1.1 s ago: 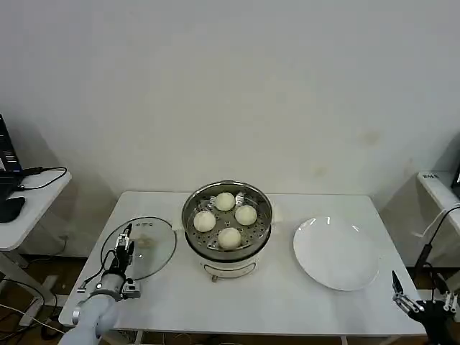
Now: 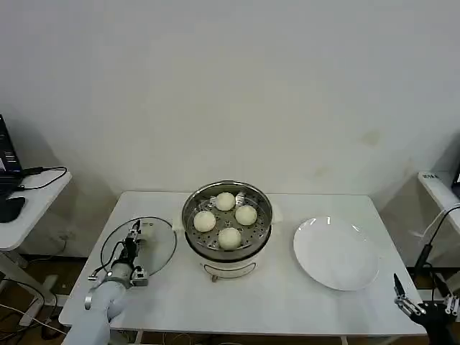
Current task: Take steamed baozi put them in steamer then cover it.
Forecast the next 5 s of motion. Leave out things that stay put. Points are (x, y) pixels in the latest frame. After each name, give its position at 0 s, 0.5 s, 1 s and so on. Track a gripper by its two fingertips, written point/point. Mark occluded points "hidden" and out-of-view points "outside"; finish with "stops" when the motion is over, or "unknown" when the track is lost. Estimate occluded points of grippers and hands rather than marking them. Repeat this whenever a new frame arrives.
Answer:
glass lid with white handle: (139, 248) (133, 248) (121, 243) (118, 226) (149, 205) (185, 200) (207, 203) (220, 206) (225, 210) (227, 213) (227, 214)
robot's left gripper: (143, 227)/(143, 227) (138, 228)/(138, 228) (126, 224)/(126, 224) (116, 204)/(116, 204) (147, 176)/(147, 176) (193, 174)/(193, 174) (213, 176)/(213, 176) (224, 181)/(224, 181) (229, 185)/(229, 185) (233, 188)/(233, 188) (233, 189)/(233, 189)
robot's right gripper: (399, 269)/(434, 270) (398, 269)/(432, 270) (391, 266)/(425, 266) (381, 265)/(414, 264) (376, 269)/(409, 268) (369, 270)/(401, 268) (362, 272)/(393, 269) (360, 273)/(391, 270) (358, 274)/(389, 271) stops

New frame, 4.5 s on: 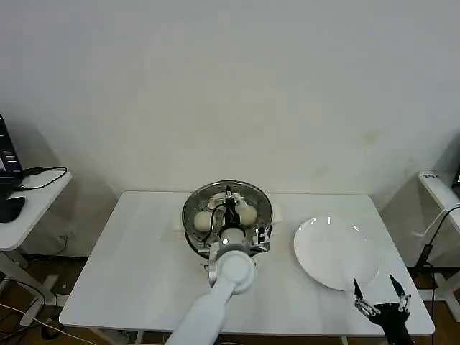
robot's left gripper: (233, 188)/(233, 188) (233, 189)/(233, 189) (233, 189)/(233, 189) (233, 179)/(234, 198) (232, 179)/(233, 197) (231, 178)/(233, 197) (232, 181)/(234, 199) (231, 183)/(233, 202) (230, 192)/(235, 212) (212, 209)/(234, 227) (128, 250)/(161, 252)
robot's right gripper: (357, 274)/(388, 271) (356, 274)/(387, 271) (355, 274)/(385, 271) (353, 275)/(383, 271) (351, 275)/(381, 271) (350, 275)/(380, 271) (349, 275)/(379, 271) (348, 276)/(378, 272) (348, 277)/(377, 272) (346, 275)/(375, 270) (335, 278)/(364, 272)

